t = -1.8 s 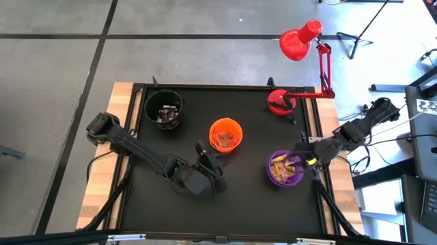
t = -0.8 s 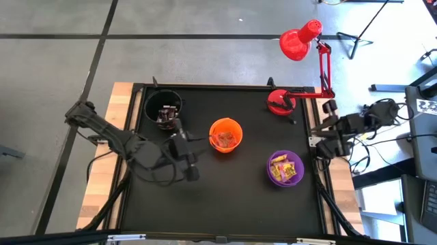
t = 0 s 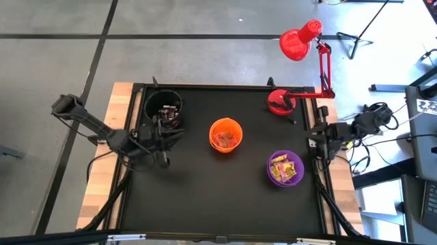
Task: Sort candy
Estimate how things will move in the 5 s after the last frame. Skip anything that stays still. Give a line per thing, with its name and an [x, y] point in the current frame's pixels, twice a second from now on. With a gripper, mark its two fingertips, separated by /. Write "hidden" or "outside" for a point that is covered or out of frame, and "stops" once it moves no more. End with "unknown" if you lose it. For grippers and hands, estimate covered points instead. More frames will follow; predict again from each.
left gripper: [184, 130]/[184, 133] [172, 127]/[172, 129] [163, 130]/[163, 132] [169, 125]/[169, 127] [167, 121]/[167, 123] [165, 122]/[165, 124] [165, 125]/[165, 127] stops
right gripper: [305, 132]/[305, 135] [310, 138]/[310, 141] [308, 140]/[308, 142] [306, 141]/[306, 143] [305, 142]/[305, 144] [306, 142]/[306, 144] [307, 143]/[307, 145] [304, 145]/[305, 147] [294, 154]/[295, 156] [289, 154]/[290, 156] [292, 143]/[292, 150]

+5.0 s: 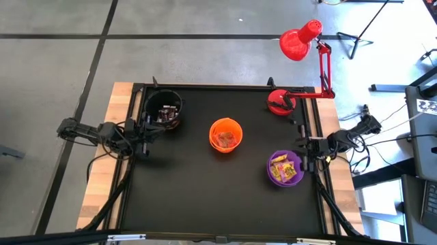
right gripper: [292, 143]/[292, 150] [290, 140]/[290, 146] [285, 138]/[285, 140] [280, 131]/[280, 133] [277, 128]/[277, 130] stops

